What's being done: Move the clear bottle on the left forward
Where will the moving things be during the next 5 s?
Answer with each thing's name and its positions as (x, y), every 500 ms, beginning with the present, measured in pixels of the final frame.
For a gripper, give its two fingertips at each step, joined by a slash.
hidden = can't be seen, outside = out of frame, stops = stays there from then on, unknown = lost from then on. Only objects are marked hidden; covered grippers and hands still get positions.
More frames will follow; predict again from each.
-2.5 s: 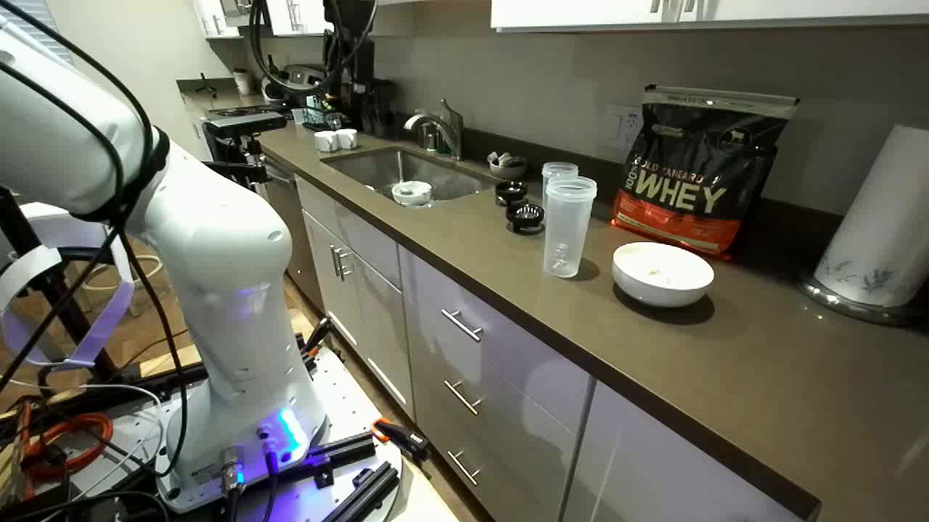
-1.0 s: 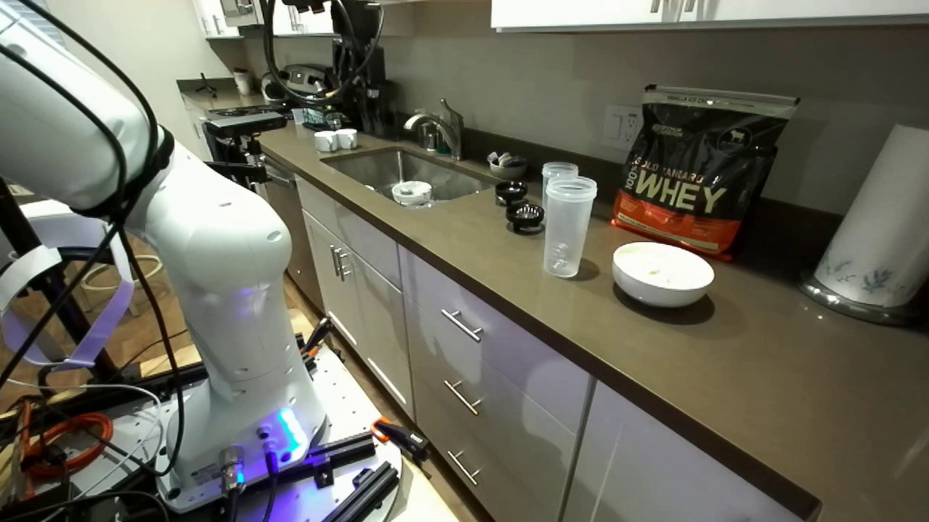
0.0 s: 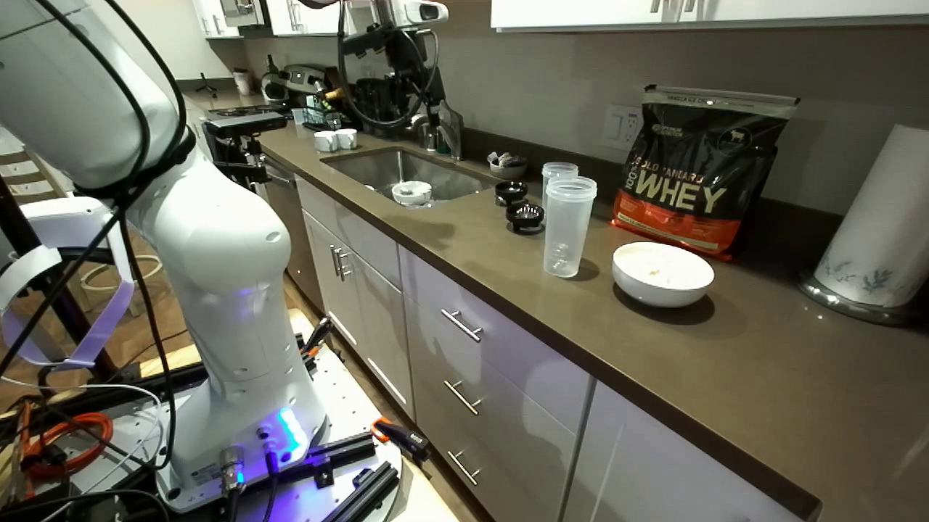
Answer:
gripper: (435, 126)/(410, 127) (437, 124)/(412, 125) (460, 113)/(435, 116) (486, 131)/(463, 133) (511, 149)/(489, 148) (534, 151)/(511, 149) (532, 151)/(510, 149) (539, 148)/(516, 146) (562, 146)/(539, 145) (572, 156)/(550, 154) (572, 163)/(550, 161)

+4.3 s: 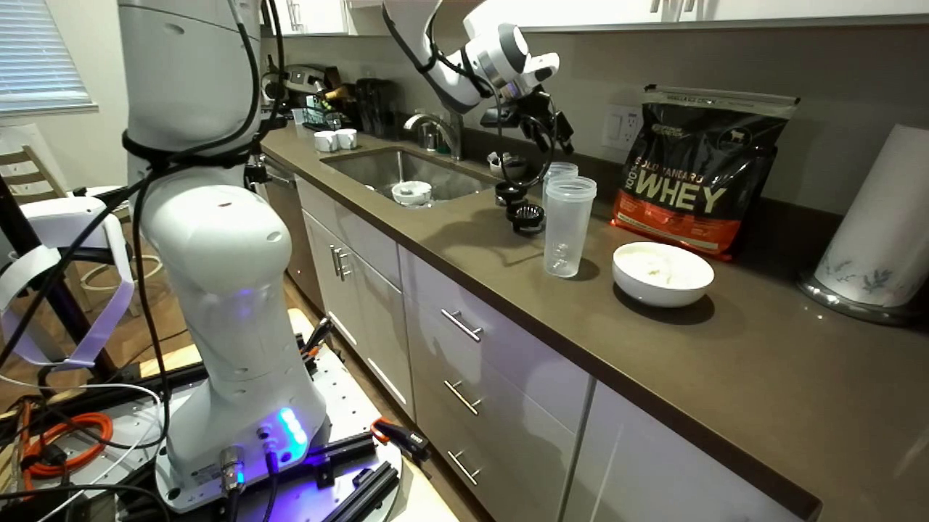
small clear plastic shaker bottle: (557, 194) (557, 194) (557, 194) (557, 194) (557, 194) (557, 194) (557, 194) (557, 194) (554, 189) (549, 182) (544, 172)
gripper: (570, 152)/(548, 150) (572, 161)/(550, 159) (573, 166)/(553, 164) (577, 169)/(560, 166) (578, 174)/(562, 170) (580, 174)/(566, 170) (579, 174)/(568, 171) (576, 177)/(567, 173) (571, 177)/(570, 176) (563, 170)/(562, 170) (557, 155)/(556, 155)

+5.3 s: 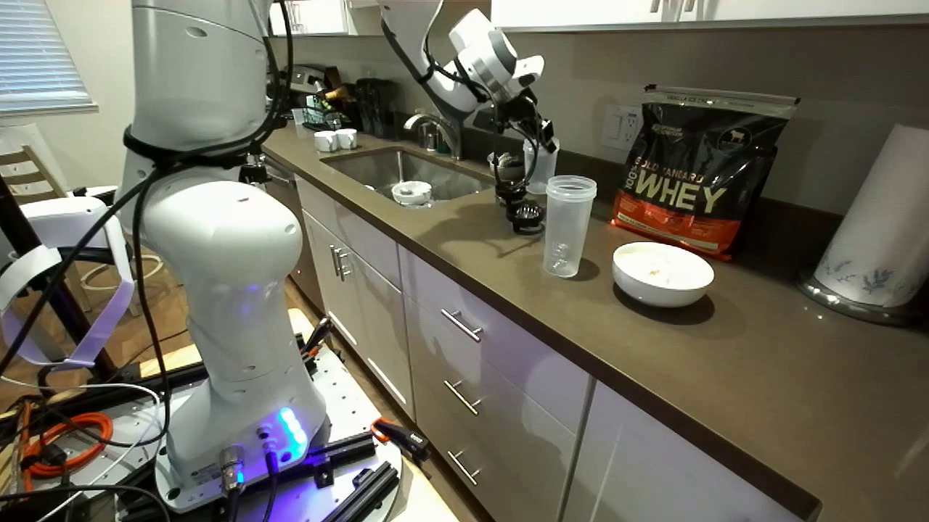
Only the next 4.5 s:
small clear plastic shaker bottle: (540, 165) (524, 159) (509, 161) (494, 164) (488, 179) (481, 195) (476, 209) (475, 211) (473, 214) (472, 218)
gripper: (553, 150)/(552, 150) (537, 141)/(535, 141) (519, 137)/(518, 137) (506, 143)/(505, 143) (494, 161)/(493, 161) (489, 181)/(488, 180) (488, 191)/(487, 190) stops

